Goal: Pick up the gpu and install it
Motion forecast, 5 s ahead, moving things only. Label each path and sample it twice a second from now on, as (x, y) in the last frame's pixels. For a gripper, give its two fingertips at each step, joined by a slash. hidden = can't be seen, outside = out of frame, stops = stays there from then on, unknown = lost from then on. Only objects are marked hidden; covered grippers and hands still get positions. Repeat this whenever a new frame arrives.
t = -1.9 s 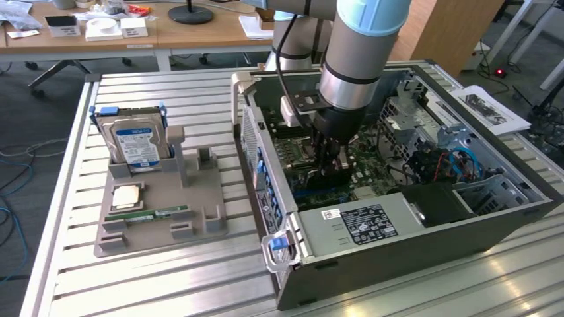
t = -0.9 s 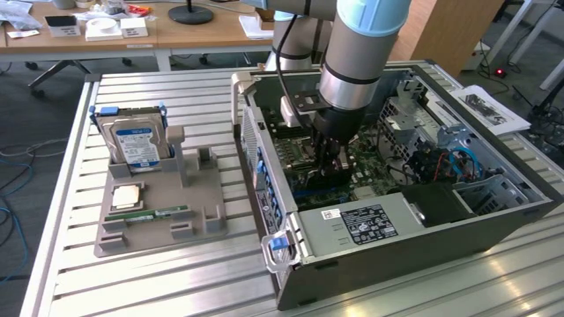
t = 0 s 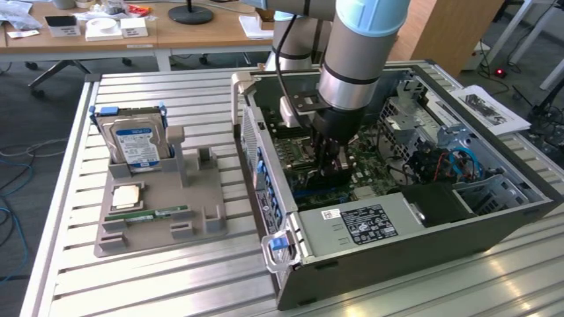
gripper: (317, 172)/(320, 179) (317, 172)/(320, 179) (317, 172)/(319, 179) (316, 172)/(319, 179) (316, 172)/(319, 179) (315, 169)/(321, 182) (315, 167)/(321, 182) (316, 162)/(323, 177) (318, 156)/(325, 171) (320, 150)/(327, 165) (321, 146)/(328, 162)

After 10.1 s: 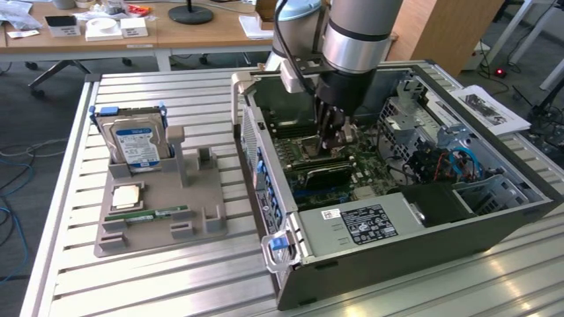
gripper: (322, 153)/(322, 153) (321, 156)/(321, 157) (320, 160)/(320, 160) (320, 160)/(320, 161) (318, 162)/(318, 162) (318, 164)/(318, 164) stops

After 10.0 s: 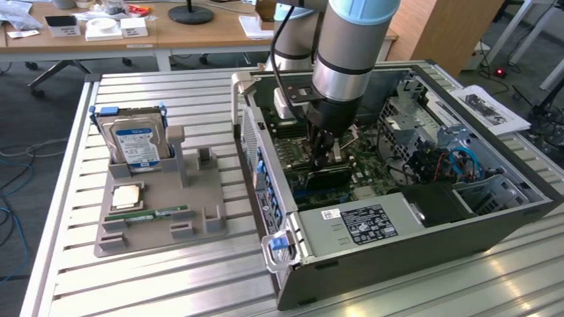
gripper: (315, 169)/(315, 169) (314, 169)/(314, 169) (314, 169)/(314, 169) (314, 169)/(314, 169) (314, 169)/(314, 169) (314, 167)/(314, 167) (315, 164)/(315, 164) (315, 164)/(315, 164) (317, 164)/(317, 164) (321, 163)/(321, 163) (322, 160)/(323, 160)

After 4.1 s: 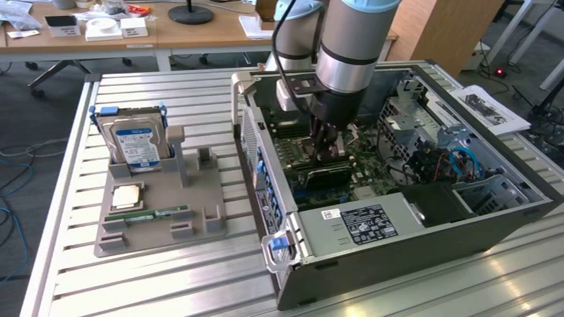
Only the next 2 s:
gripper: (318, 163)/(318, 164) (321, 163)/(322, 163) (323, 159)/(323, 159) (324, 153)/(325, 153) (326, 148)/(326, 148)

